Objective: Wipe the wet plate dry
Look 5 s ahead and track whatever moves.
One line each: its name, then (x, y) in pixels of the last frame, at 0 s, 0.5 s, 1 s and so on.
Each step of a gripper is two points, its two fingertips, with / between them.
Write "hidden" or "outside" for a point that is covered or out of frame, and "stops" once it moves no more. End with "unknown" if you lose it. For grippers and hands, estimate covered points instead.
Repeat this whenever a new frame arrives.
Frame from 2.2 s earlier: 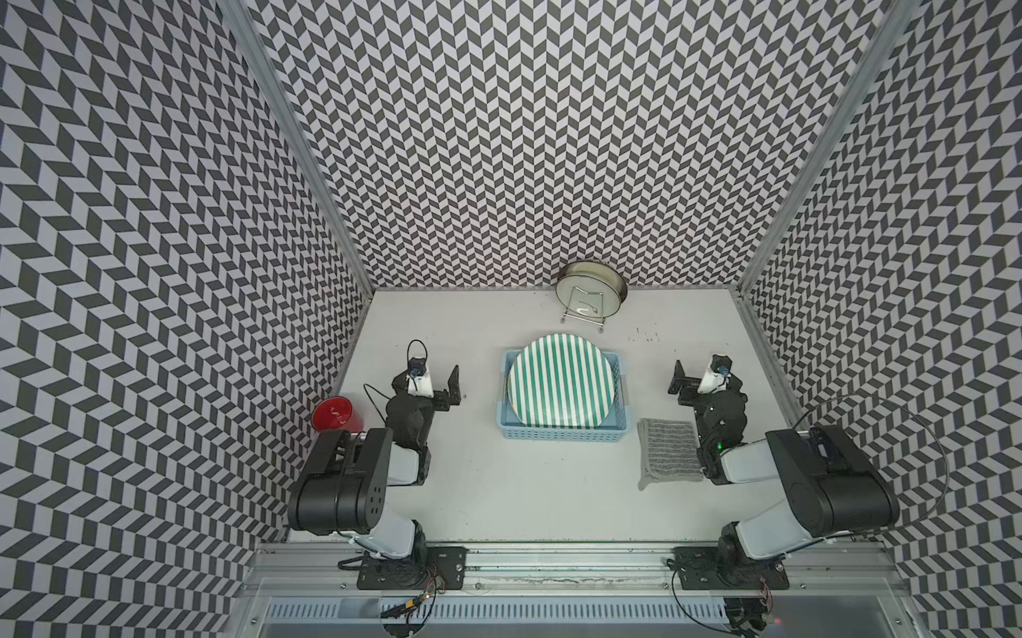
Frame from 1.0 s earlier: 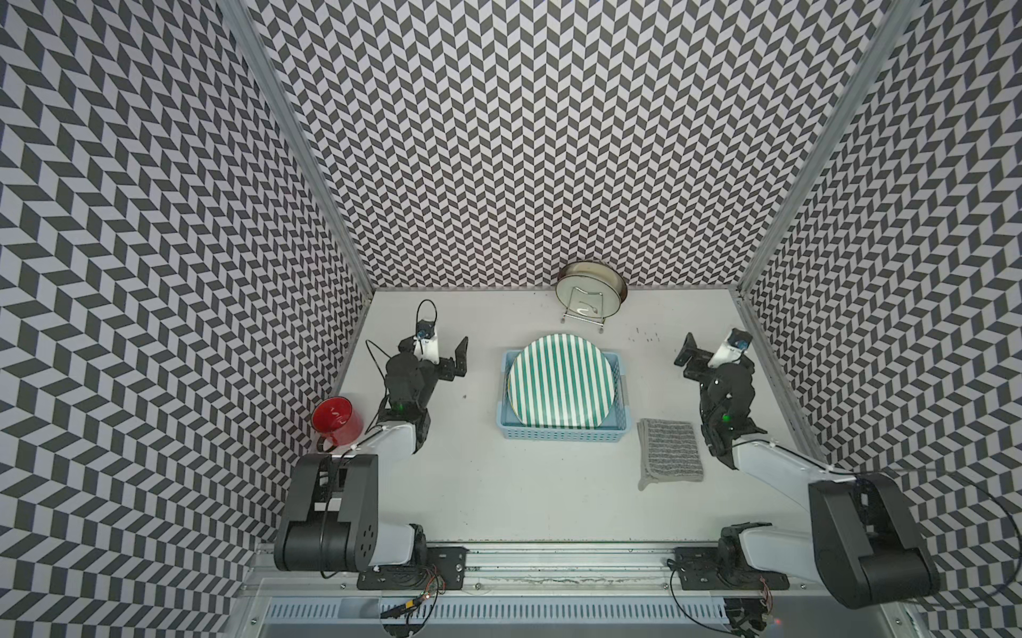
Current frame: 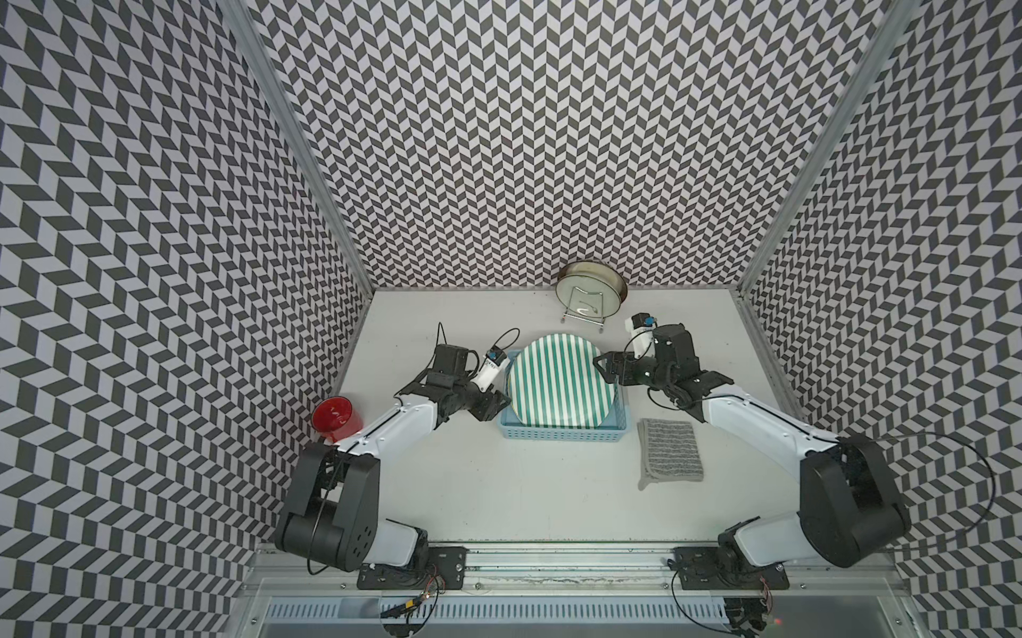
green and white striped plate: (560, 381) (560, 381) (564, 386) (562, 392) (562, 394) (562, 394) (557, 391) (554, 382) (558, 390) stops
robot's left gripper: (493, 387)/(509, 401) (498, 390)/(513, 404) (501, 389)/(510, 396) (502, 381)/(505, 384) (502, 377)/(504, 378) (501, 377)/(504, 379) (479, 368)/(494, 378) (479, 380)/(492, 389) (491, 389)/(498, 395) (493, 388)/(496, 390) (486, 379)/(489, 381)
robot's right gripper: (593, 361)/(620, 360) (585, 366)/(611, 364) (584, 372)/(608, 368) (586, 372)/(611, 368) (591, 370)/(617, 368) (605, 384)/(630, 383) (617, 411)/(639, 414) (615, 387)/(625, 389) (611, 364)/(633, 365) (595, 376)/(616, 375) (609, 376)/(631, 376)

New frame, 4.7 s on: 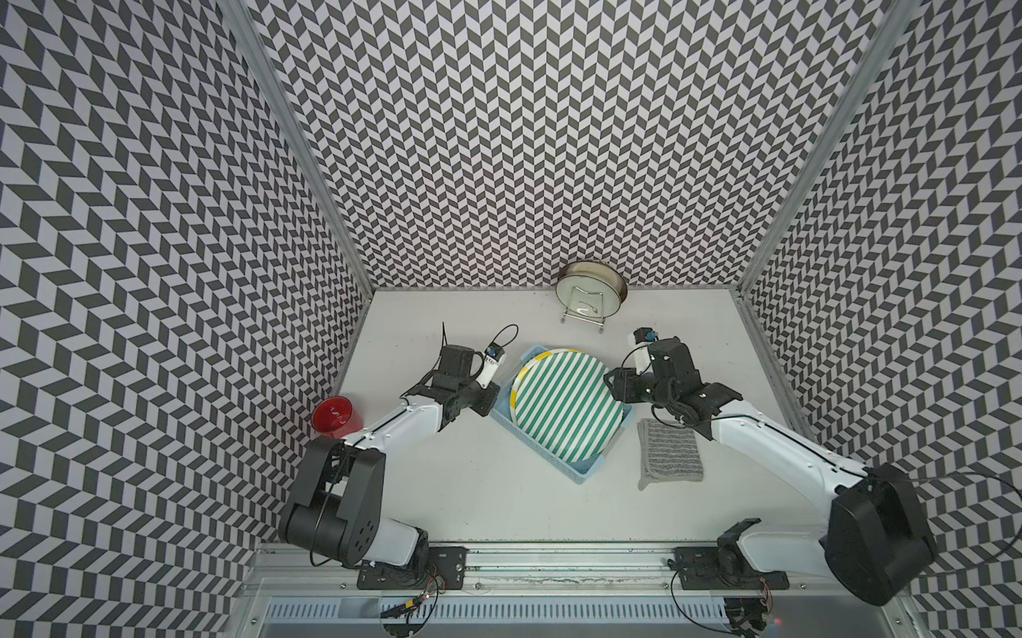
green and white striped plate: (570, 405) (560, 388) (560, 386) (559, 384) (559, 383) (559, 383) (557, 383) (556, 381) (554, 380) stops
light blue plastic basket: (564, 410) (554, 394) stops
yellow and white striped plate: (564, 400) (556, 384) (556, 384) (556, 383) (556, 383) (556, 383) (556, 383) hidden hidden hidden (552, 377)
robot's right gripper: (604, 378)/(625, 377) (604, 378)/(625, 378) (595, 382)/(615, 380) (602, 379)/(612, 378) (608, 374)/(609, 374) (601, 374)/(613, 373) (599, 379)/(609, 378) (590, 379)/(598, 378) (597, 377)/(610, 376) (594, 380)/(605, 379) (588, 377)/(598, 376)

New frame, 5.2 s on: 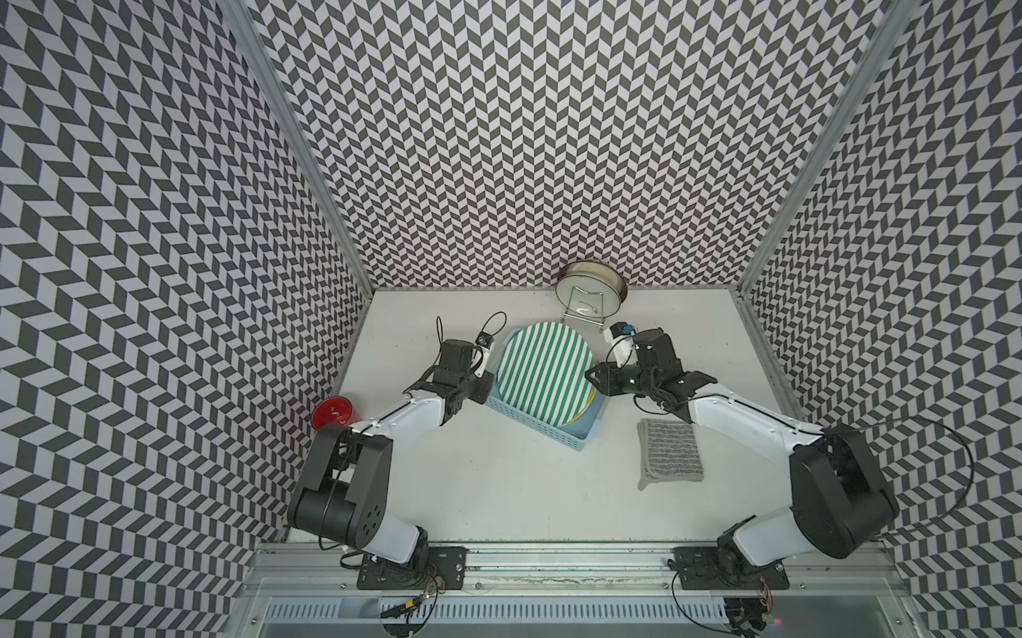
green and white striped plate: (548, 372) (546, 370) (551, 362) (565, 350) (564, 354) (554, 369) (547, 374) (542, 359) (535, 345) stops
robot's left gripper: (480, 374)/(484, 376) (480, 374)/(484, 376) (472, 371)/(487, 377) (452, 319)/(489, 335) (485, 349)/(506, 373) (504, 367)/(511, 391) (512, 380)/(512, 382) (509, 365)/(509, 367) stops
robot's right gripper: (584, 375)/(593, 374) (570, 380)/(575, 380) (581, 370)/(582, 370) (606, 349)/(607, 348) (598, 381)/(599, 380) (593, 390)/(593, 389) (593, 384)/(594, 383) (608, 366)/(624, 364) (656, 411)/(679, 420) (649, 430)/(677, 442) (658, 431)/(661, 432)

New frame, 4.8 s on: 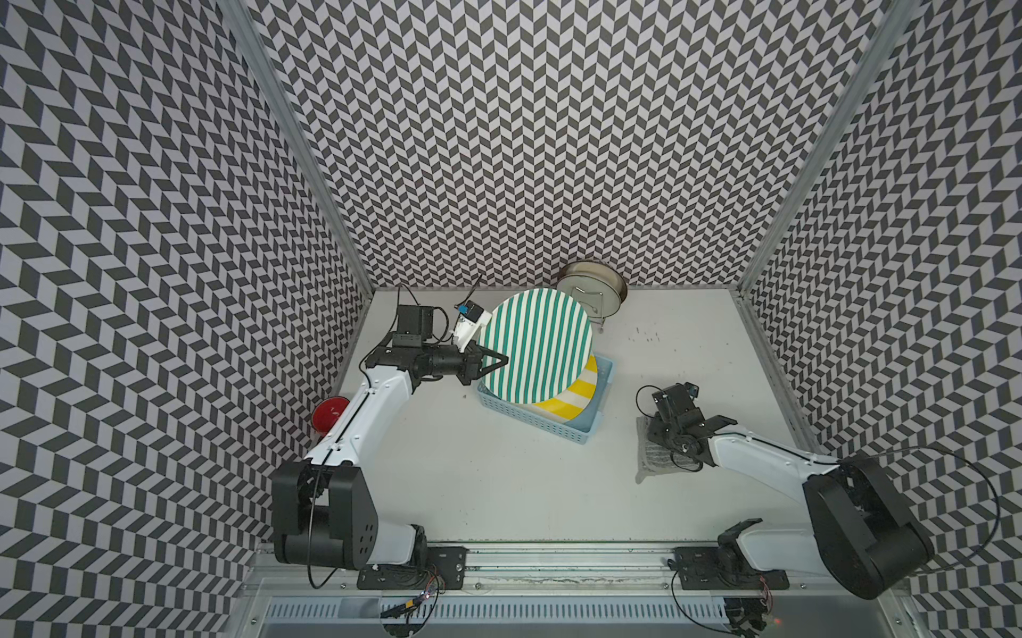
gray ribbed cloth: (666, 447) (653, 432) (597, 346) (501, 325) (570, 327) (553, 338) (537, 349) (525, 369) (514, 391) (564, 392) (634, 359)
robot's right gripper: (654, 429)/(670, 437) (651, 414)/(653, 415) (602, 334)/(604, 334) (506, 308)/(508, 307) (571, 311)/(573, 311) (516, 328)/(518, 328) (508, 343)/(510, 342) (571, 344)/(573, 343) (501, 384)/(503, 383) (554, 380)/(556, 380) (637, 341)/(639, 342)

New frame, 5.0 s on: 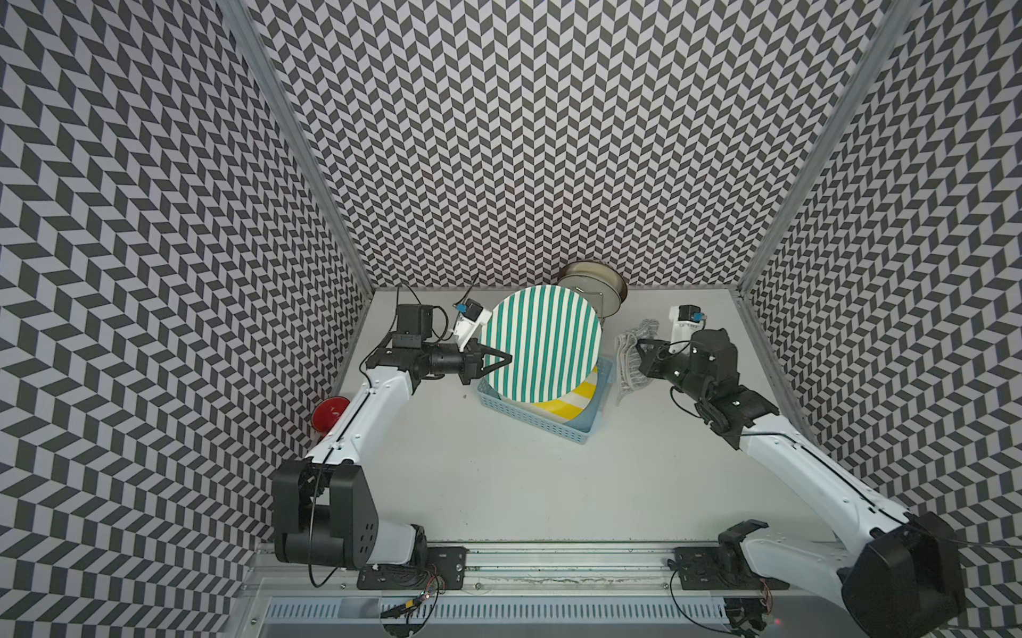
green and white striped plate: (541, 343) (559, 389) (563, 408) (569, 412) (569, 406) (563, 392) (556, 376) (552, 361) (554, 348) (557, 335) (559, 322)
gray ribbed cloth: (634, 359) (616, 340) (573, 348) (565, 361) (567, 362) (576, 354) (588, 344) (598, 338) (603, 348) (608, 358) (610, 368)
robot's left gripper: (509, 356)/(510, 358) (525, 384)/(525, 387) (529, 400)/(529, 403) (533, 401)/(533, 404) (533, 397)/(533, 399) (530, 379)/(530, 382) (520, 365)/(520, 368) (512, 356)/(512, 359) (515, 355)/(515, 357) (518, 340)/(519, 342) (521, 333)/(522, 333)
robot's right gripper: (638, 341)/(639, 342) (617, 323)/(618, 323) (561, 343)/(561, 343) (543, 369)/(542, 369) (545, 367)/(544, 367) (569, 353)/(569, 353) (581, 341)/(581, 341) (591, 333)/(591, 333) (591, 341)/(591, 341) stops

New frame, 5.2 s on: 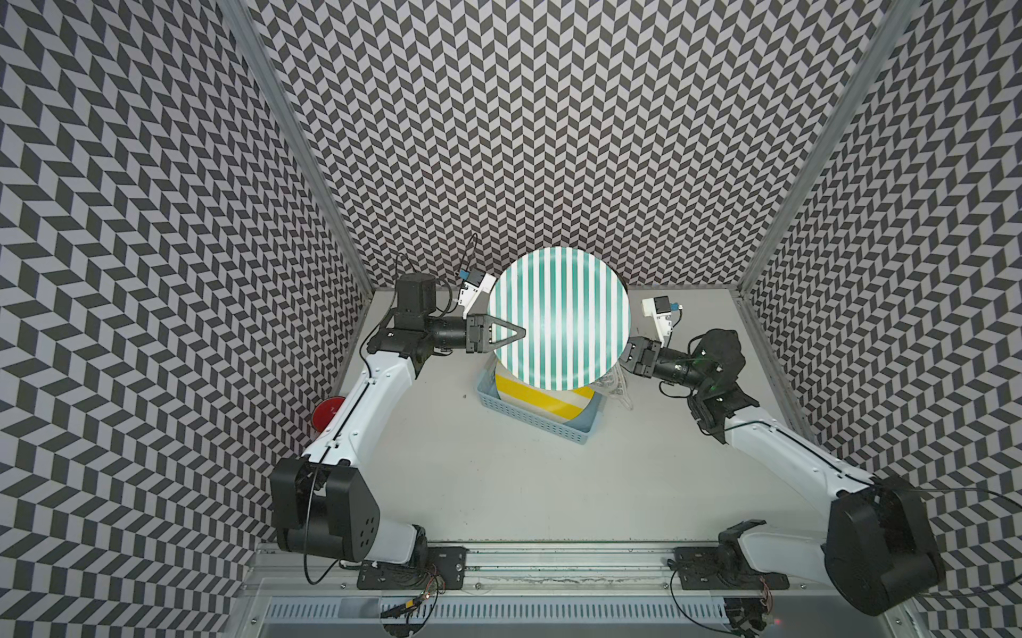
green and white striped plate: (559, 317) (557, 303) (559, 295) (558, 298) (558, 302) (551, 298) (522, 271) (517, 279) (527, 299) (555, 342) (567, 365)
gray ribbed cloth: (608, 372) (591, 381) (575, 386) (553, 375) (530, 363) (529, 353) (605, 370) (640, 455) (645, 467) stops
robot's left gripper: (522, 331)/(522, 331) (523, 319)/(524, 319) (527, 314)/(527, 313) (531, 315)/(532, 314) (532, 313)/(533, 311) (529, 319)/(530, 318) (496, 290)/(498, 290) (493, 301)/(494, 301) (499, 314)/(500, 315) (521, 357)/(522, 358) (529, 368)/(529, 372)
robot's right gripper: (597, 344)/(597, 344) (589, 355)/(590, 354) (575, 357)/(576, 357) (551, 360)/(553, 359) (520, 356)/(521, 354) (529, 333)/(530, 331) (619, 351)/(622, 351) (627, 446)/(648, 448) (628, 381)/(654, 382) (612, 364)/(626, 358) (613, 357)/(614, 357)

